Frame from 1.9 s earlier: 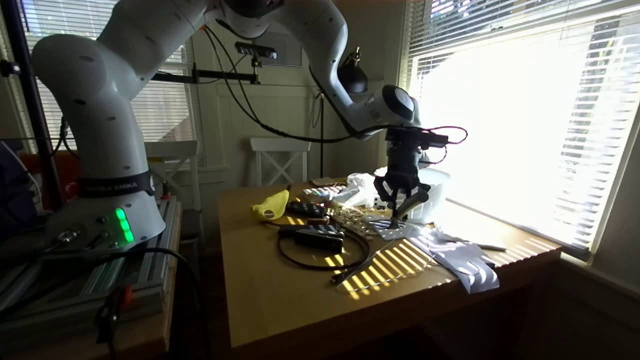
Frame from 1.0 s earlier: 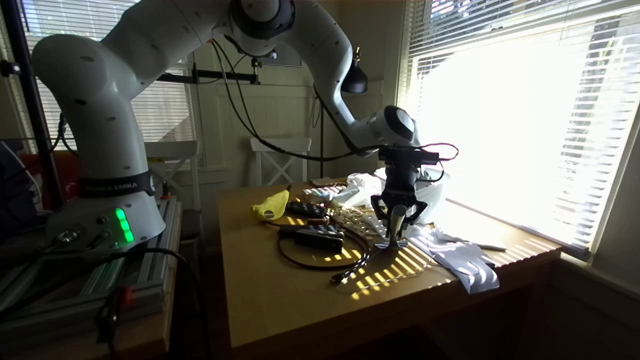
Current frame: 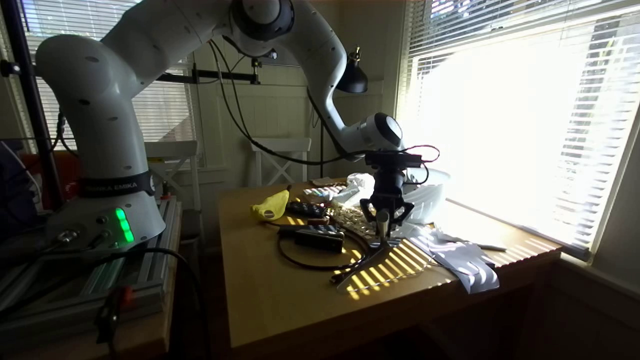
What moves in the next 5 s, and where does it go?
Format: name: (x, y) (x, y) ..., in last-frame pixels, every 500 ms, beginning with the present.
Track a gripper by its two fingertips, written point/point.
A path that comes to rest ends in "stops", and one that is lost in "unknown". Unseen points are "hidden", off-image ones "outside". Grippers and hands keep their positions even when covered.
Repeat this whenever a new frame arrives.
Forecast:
black spatula with metal handle: (383, 231) (382, 226) (386, 220) (409, 211) (408, 210) (396, 217) (392, 225) (398, 232) (396, 226) (396, 218) (394, 220)
gripper: (389, 237)/(380, 236) (384, 237)/(374, 236) (391, 229)/(381, 228) (416, 221)/(406, 221) (412, 219)/(403, 220) (401, 224)/(392, 224) (398, 230)/(389, 231) (405, 239)/(395, 240) (401, 234)/(392, 234) (402, 224)/(392, 225) (399, 230)/(389, 230)

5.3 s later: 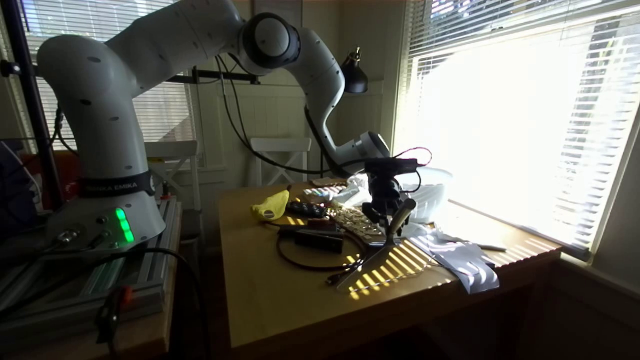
gripper: (400, 232)/(390, 231) (401, 232)/(392, 232) (395, 227)/(387, 227) (393, 222)/(385, 221) (394, 218)/(387, 218) (401, 226)/(393, 226) (405, 222)/(397, 223) (401, 222)/(393, 224) (397, 222)/(389, 223) stops

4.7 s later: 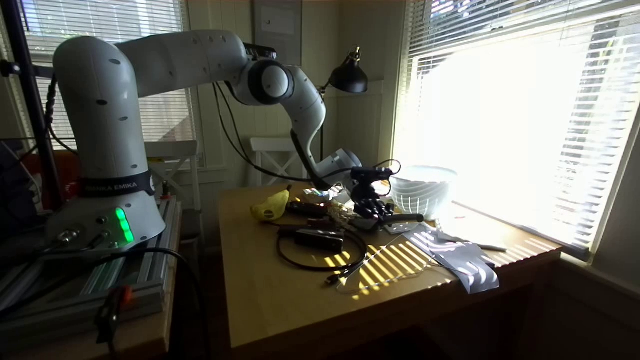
black spatula with metal handle: (383, 221) (386, 214) (387, 211) (386, 205) (383, 198) (381, 191) (398, 176) (419, 158) (423, 155) (427, 153) (429, 148)
gripper: (391, 222)/(384, 223) (393, 217)/(387, 217) (395, 211)/(389, 212) (395, 211)/(388, 212) (392, 203)/(385, 204) (387, 193)/(380, 195) (401, 181)/(394, 182) (421, 161)/(415, 161) (422, 161)/(416, 161) (427, 157)/(420, 157) (434, 148)/(427, 148)

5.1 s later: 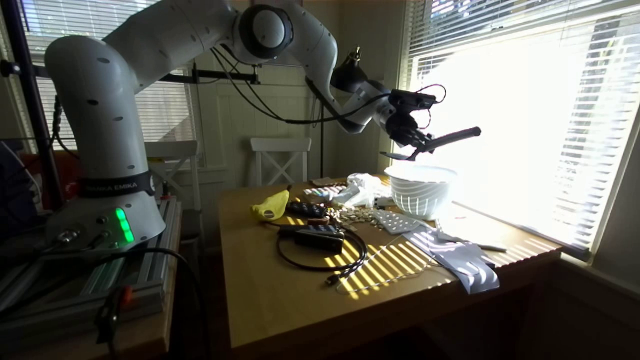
black spatula with metal handle: (430, 146) (423, 150) (412, 151) (400, 157) (396, 160) (385, 165) (374, 170) (392, 166) (425, 155) (454, 146) (449, 150)
gripper: (433, 149)/(425, 148) (428, 153)/(421, 153) (417, 154)/(409, 153) (407, 157)/(398, 156) (404, 159)/(395, 158) (382, 163)/(374, 163) (370, 172)/(363, 172) (383, 170)/(375, 169) (440, 153)/(431, 153) (458, 148)/(449, 148) (452, 154)/(443, 154)

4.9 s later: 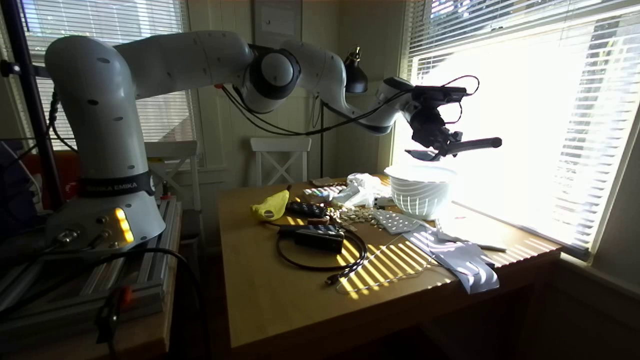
black spatula with metal handle: (452, 149) (439, 152) (444, 139) (449, 124) (429, 118) (421, 120) (429, 136) (421, 153) (409, 149) (425, 151) (417, 169)
gripper: (455, 151)/(447, 151) (440, 157)/(433, 158) (450, 138)/(442, 139) (453, 127)/(445, 128) (434, 119)/(426, 122) (427, 120)/(418, 123) (437, 137)/(430, 139) (426, 154)/(419, 155) (412, 149)/(405, 150) (429, 152)/(423, 152) (423, 170)/(416, 170)

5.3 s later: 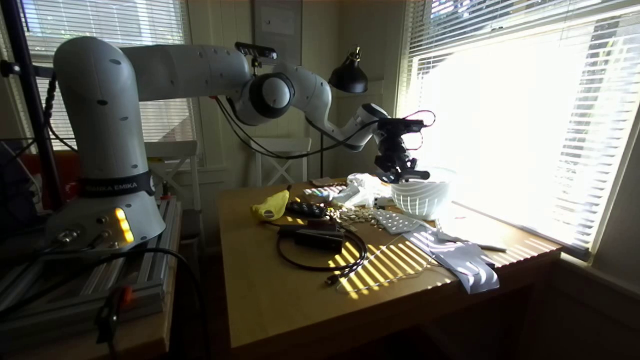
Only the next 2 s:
black spatula with metal handle: (402, 176) (398, 174) (396, 159) (390, 216) (398, 239)
gripper: (408, 177)/(400, 177) (401, 174)/(394, 174) (398, 159)/(390, 161) (390, 141)/(377, 146) (401, 139)/(372, 149)

